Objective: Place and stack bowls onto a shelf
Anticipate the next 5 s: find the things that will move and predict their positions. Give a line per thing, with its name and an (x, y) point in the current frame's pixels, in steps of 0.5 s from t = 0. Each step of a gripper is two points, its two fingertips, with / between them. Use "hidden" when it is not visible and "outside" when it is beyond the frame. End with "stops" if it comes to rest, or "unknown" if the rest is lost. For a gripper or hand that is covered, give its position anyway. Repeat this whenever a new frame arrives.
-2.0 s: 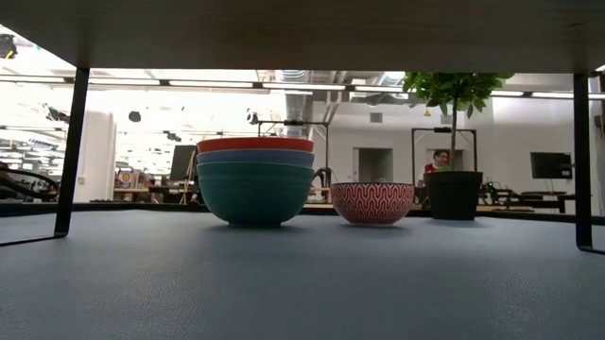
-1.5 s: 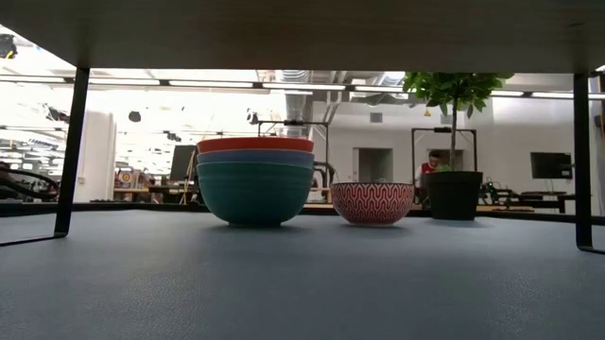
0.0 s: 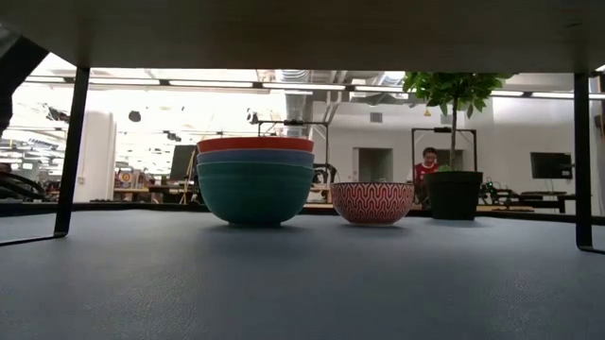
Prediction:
red patterned bowl: (372, 203) (372, 203) (372, 203) (372, 203) (372, 203) (371, 198) (384, 171) (382, 119) (367, 66) hidden hidden
black robot gripper: outside (391, 112)/(395, 102) (387, 135)/(392, 128) (380, 170)/(382, 165) (372, 203)/(371, 197) (376, 199)/(375, 195) (395, 168)/(394, 165) (397, 109)/(395, 106) outside outside outside

